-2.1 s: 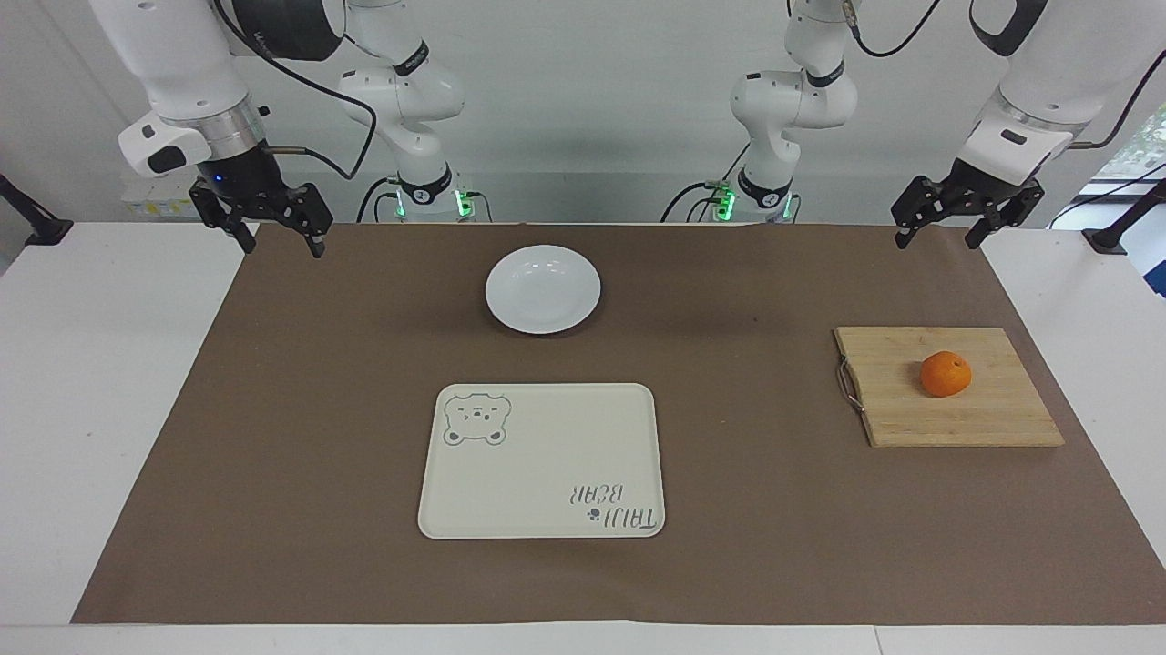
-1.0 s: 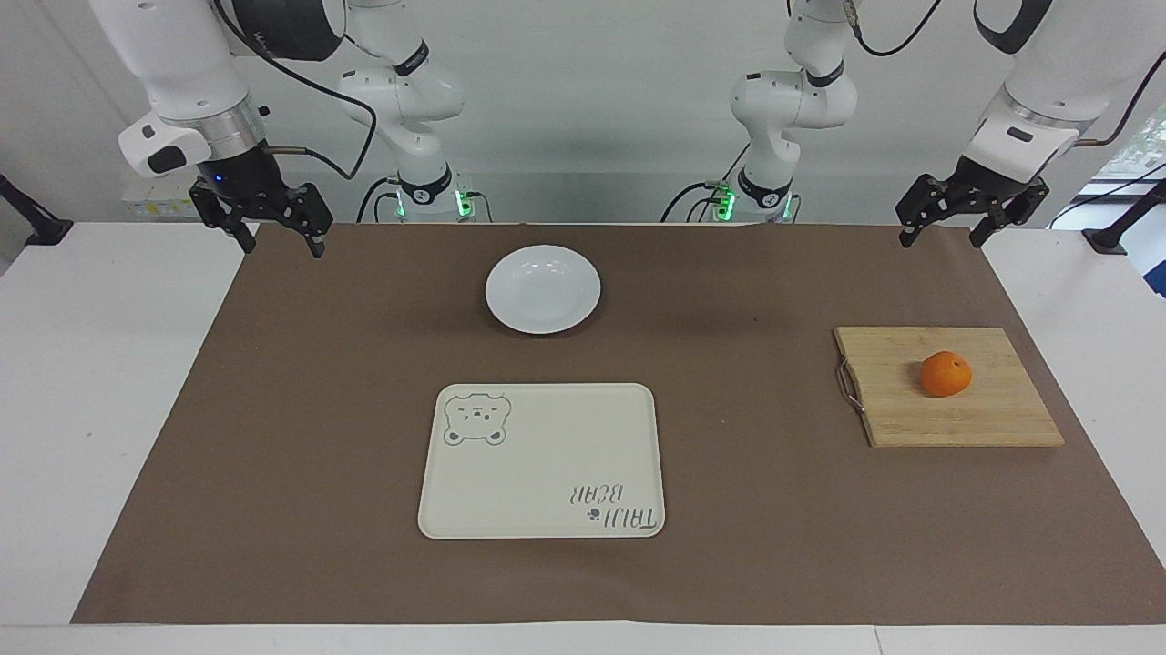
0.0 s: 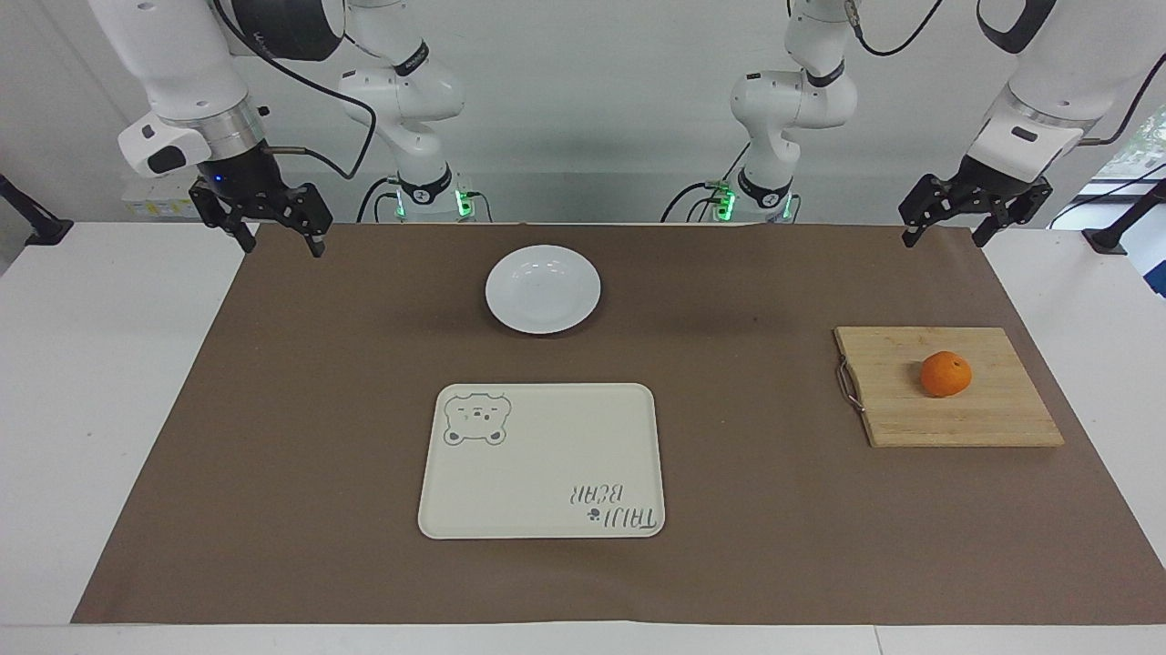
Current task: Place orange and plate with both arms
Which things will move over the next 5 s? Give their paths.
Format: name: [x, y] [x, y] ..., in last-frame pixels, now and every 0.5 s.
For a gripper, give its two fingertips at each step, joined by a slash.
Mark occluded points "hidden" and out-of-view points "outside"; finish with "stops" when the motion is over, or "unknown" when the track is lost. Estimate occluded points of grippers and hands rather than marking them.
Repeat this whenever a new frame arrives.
robot's left gripper: [908, 243]/[974, 242] [913, 243]/[978, 242] [913, 243]/[978, 241] [917, 251]/[981, 249] [936, 260]/[1000, 259] [961, 294]/[1023, 295] [954, 329]/[1012, 332] [931, 366]/[984, 369] [918, 375]/[968, 377] stops

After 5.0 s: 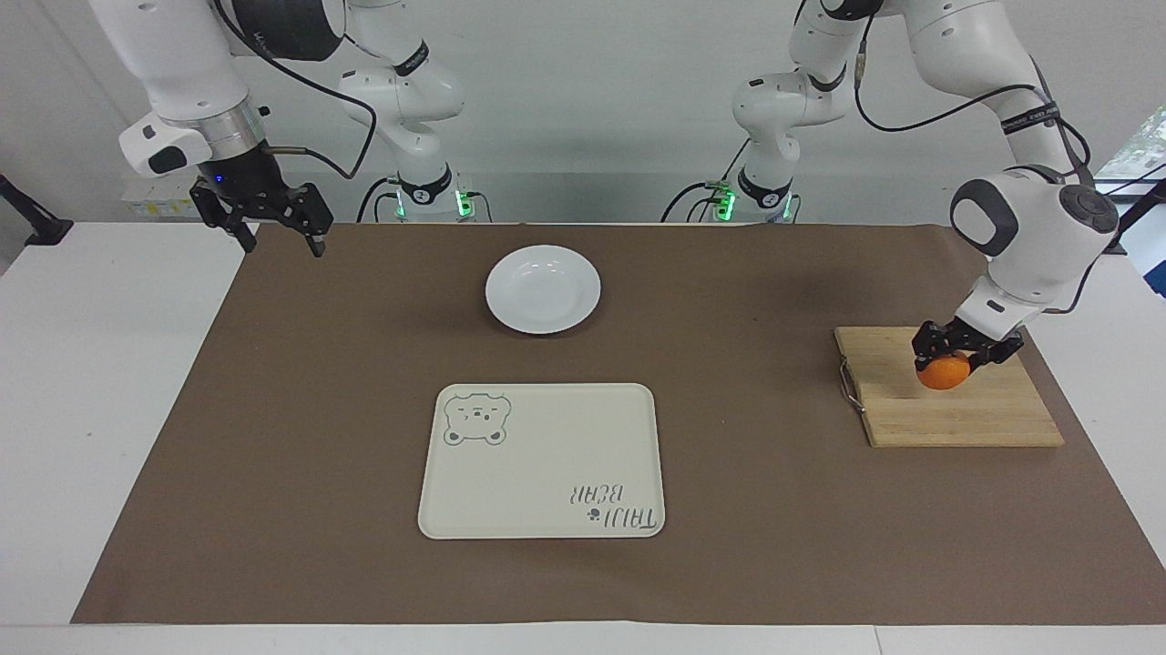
orange: [944, 368] [852, 354] [701, 331] [604, 297] [558, 285] [538, 284] [536, 284] [536, 284] [536, 284] [538, 284] [547, 286]
robot's left gripper: [920, 368]/[962, 372] [825, 355]/[869, 362] [671, 326]/[712, 332] [577, 295]/[615, 301] [529, 281]/[564, 287] [517, 282]/[559, 288] [531, 275]/[578, 280] [662, 334]/[711, 333] [757, 336]/[809, 339] [862, 288]/[923, 292] [899, 263]/[964, 267]
robot's right gripper: [254, 248]/[318, 253] [253, 248]/[317, 253] [274, 245]/[336, 246] [287, 244]/[348, 243] [319, 252]/[377, 245] [349, 272]/[402, 257] [388, 295]/[432, 276] [437, 300]/[472, 281] [472, 303]/[501, 286] [490, 295]/[514, 282] [505, 288]/[508, 287]

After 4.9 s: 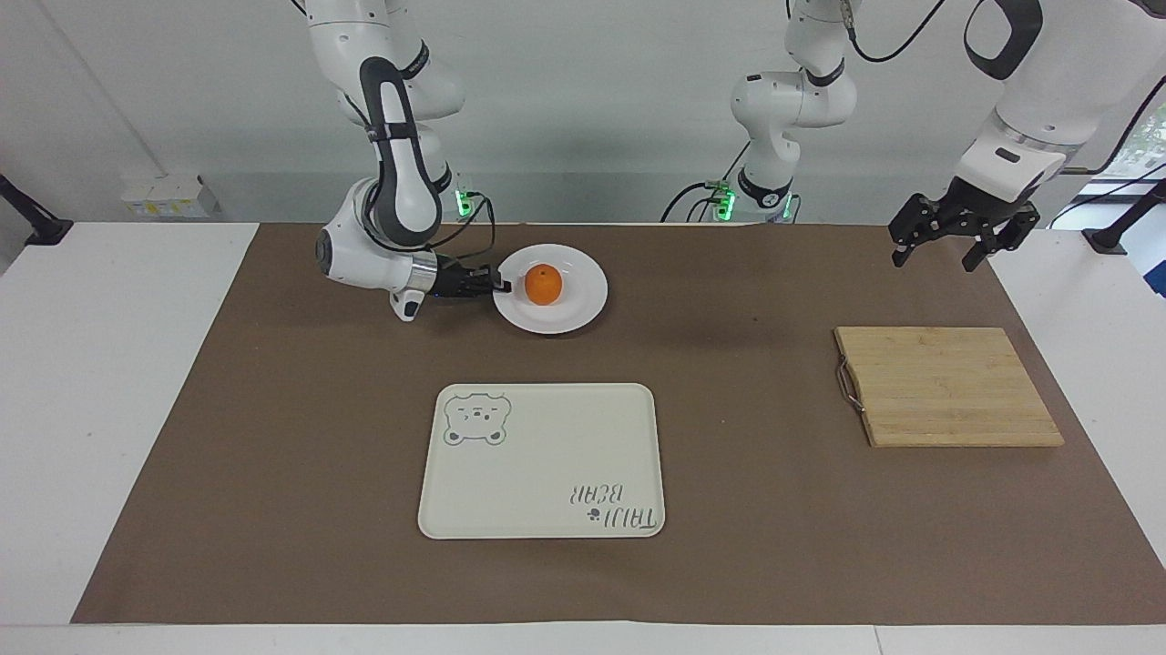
orange: [543, 284] [561, 293] [600, 316] [592, 345] [602, 399] [563, 449] [570, 446] [553, 457] [544, 458] stops
white plate: [550, 287] [560, 291] [578, 305] [586, 328] [581, 386] [555, 429] [546, 431] stops
robot's right gripper: [501, 291]/[510, 288] [513, 287]/[514, 286] [530, 301]/[531, 300] [534, 320]/[535, 319] [530, 378]/[531, 377] [501, 414]/[502, 413] [496, 415]/[497, 415] [479, 430]/[494, 424] [426, 435]/[471, 423] [349, 396]/[408, 383] [285, 301]/[350, 298]

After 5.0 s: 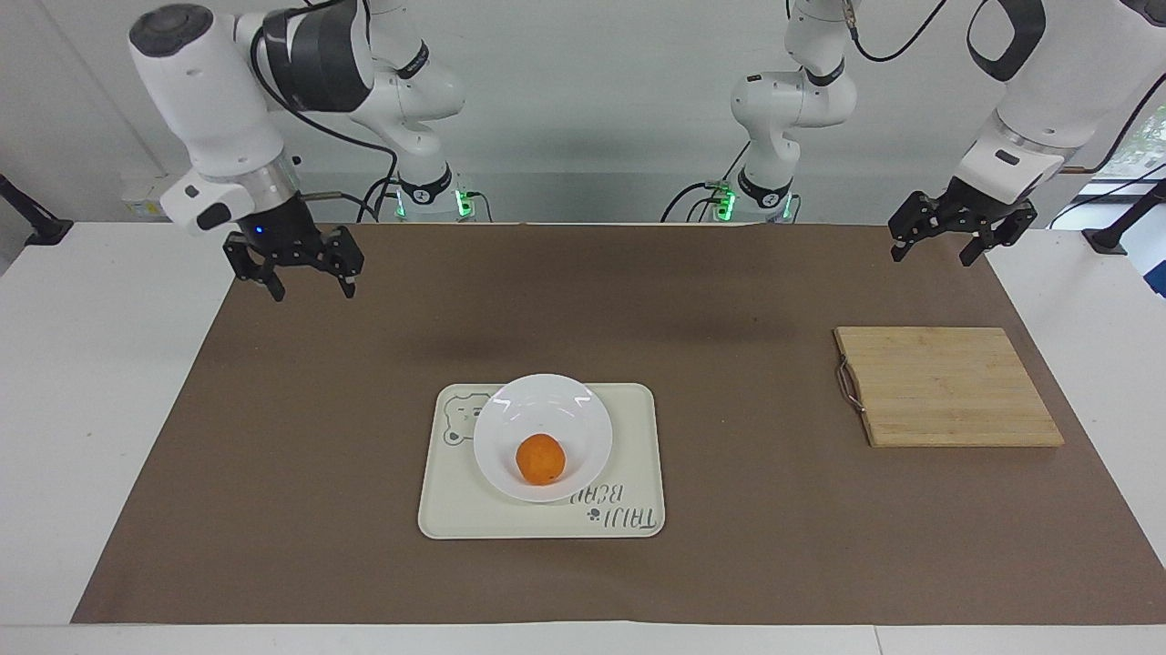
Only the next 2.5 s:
robot's right gripper: [284, 298]/[349, 295] [247, 209]/[315, 210] [282, 210]/[346, 213] [264, 203]/[331, 207] stops

